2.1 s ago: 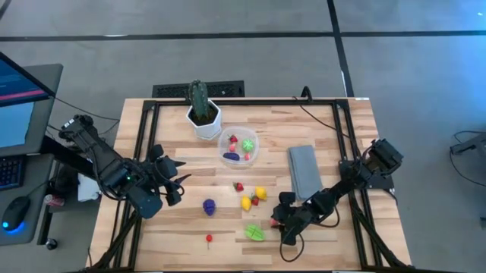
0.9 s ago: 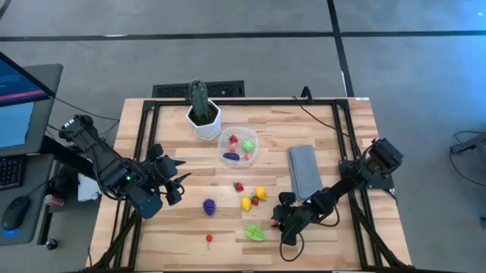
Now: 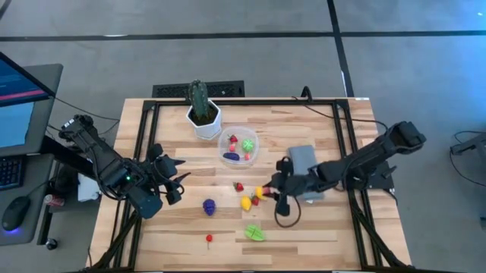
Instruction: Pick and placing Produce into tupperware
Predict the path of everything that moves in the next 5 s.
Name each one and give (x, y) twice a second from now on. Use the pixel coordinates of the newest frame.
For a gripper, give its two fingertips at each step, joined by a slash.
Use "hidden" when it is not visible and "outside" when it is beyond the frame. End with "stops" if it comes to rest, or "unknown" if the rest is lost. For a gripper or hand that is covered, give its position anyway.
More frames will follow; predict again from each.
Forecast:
pink toy fruit: (267, 191) (261, 164) (250, 148) (239, 140) (237, 137) (237, 139) (238, 141) (239, 144) (240, 148) stops
robot's left gripper: (186, 162)/(190, 172) (185, 161)/(190, 171) (184, 159)/(189, 169) (183, 159)/(188, 169) (183, 158)/(188, 168) (183, 158)/(188, 167) (183, 157)/(188, 167) (183, 157)/(188, 167) (182, 156)/(188, 166) (186, 162)/(191, 172) (191, 191)/(195, 201)
robot's right gripper: (263, 195)/(263, 187) (257, 168)/(258, 160) (245, 150)/(246, 143) (234, 143)/(236, 137) (232, 140)/(233, 134) (235, 145)/(237, 139) (235, 144)/(237, 138) (234, 147)/(237, 138) (238, 143)/(239, 131) (273, 163)/(271, 149) (295, 180)/(292, 165)

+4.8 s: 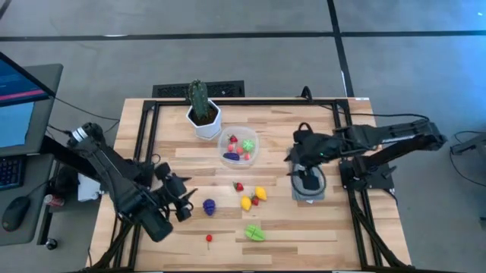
robot's left gripper: (192, 178)/(197, 188) (188, 208)/(188, 219) (194, 224)/(193, 235) (205, 235)/(201, 245) (209, 228)/(202, 236) (210, 230)/(202, 235) (212, 234)/(204, 238) (213, 236)/(204, 239) (216, 236)/(207, 240) stops
robot's right gripper: (287, 175)/(285, 160) (300, 184)/(299, 169) (296, 205)/(299, 190) (310, 231)/(314, 216) (314, 242)/(319, 228) stops

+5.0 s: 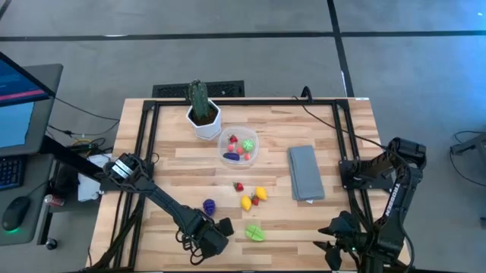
robot's left gripper: (218, 237)/(209, 241) (215, 239)/(209, 241) (215, 239)/(210, 241) (226, 235)/(221, 239) (239, 222)/(235, 226) (244, 199)/(241, 204) (244, 173)/(241, 178) (242, 147)/(240, 152) (242, 134)/(241, 139) (240, 132)/(239, 137) (238, 135)/(237, 140)
robot's right gripper: (314, 242)/(319, 230) (314, 242)/(319, 230) (314, 242)/(319, 230) (314, 241)/(319, 229) (315, 239)/(320, 227) (315, 236)/(320, 223) (315, 236)/(320, 224) (312, 234)/(318, 222) (310, 232)/(316, 220) (308, 230)/(315, 219) (307, 229)/(313, 218)

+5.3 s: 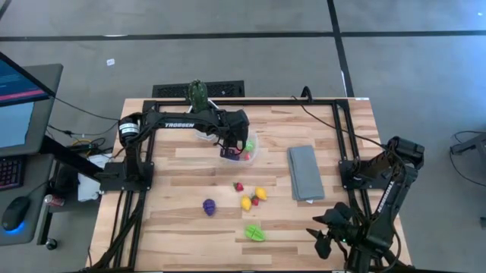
robot's left gripper: (237, 136)/(236, 141) (238, 135)/(237, 142) (235, 133)/(235, 142) (223, 137)/(224, 148) (204, 157)/(205, 169) (193, 174)/(195, 185) (189, 191)/(188, 201) (194, 190)/(189, 198) (206, 192)/(194, 200) (210, 195)/(196, 202) (215, 199)/(200, 204)
robot's right gripper: (307, 229)/(313, 218) (306, 228)/(312, 217) (305, 226)/(312, 214) (298, 216)/(306, 205) (291, 205)/(300, 195) (288, 204)/(297, 193) (282, 203)/(291, 192) (279, 206)/(287, 195) (281, 212)/(289, 202) stops

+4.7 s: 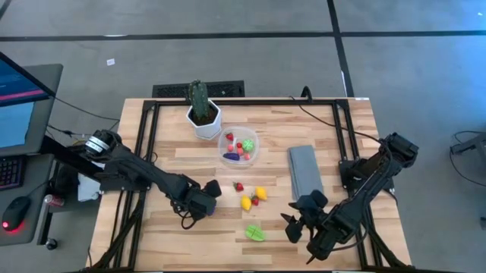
robot's left gripper: (211, 195)/(197, 202) (216, 200)/(201, 205) (218, 202)/(203, 207) (215, 202)/(202, 207) (214, 204)/(204, 208) (212, 201)/(204, 206) (224, 195)/(216, 201) (234, 175)/(227, 182) (237, 152)/(232, 160) (241, 135)/(237, 144) (239, 135)/(238, 143)

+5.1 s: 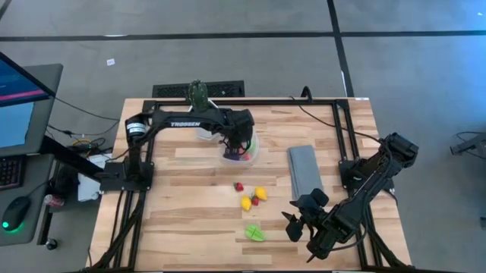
robot's left gripper: (240, 134)/(239, 143) (237, 132)/(238, 140) (237, 132)/(238, 140) (237, 129)/(238, 142) (229, 136)/(229, 149) (235, 130)/(234, 143) (220, 140)/(220, 155) (193, 150)/(197, 165) (186, 157)/(190, 171) (168, 144)/(173, 159) (168, 145)/(172, 159)
robot's right gripper: (282, 212)/(291, 202) (283, 211)/(291, 200) (283, 211)/(291, 200) (283, 211)/(291, 201) (283, 211)/(291, 200) (283, 210)/(292, 200) (282, 214)/(290, 203) (271, 227)/(275, 214) (259, 222)/(263, 211) (251, 235)/(256, 224) (249, 238)/(256, 225)

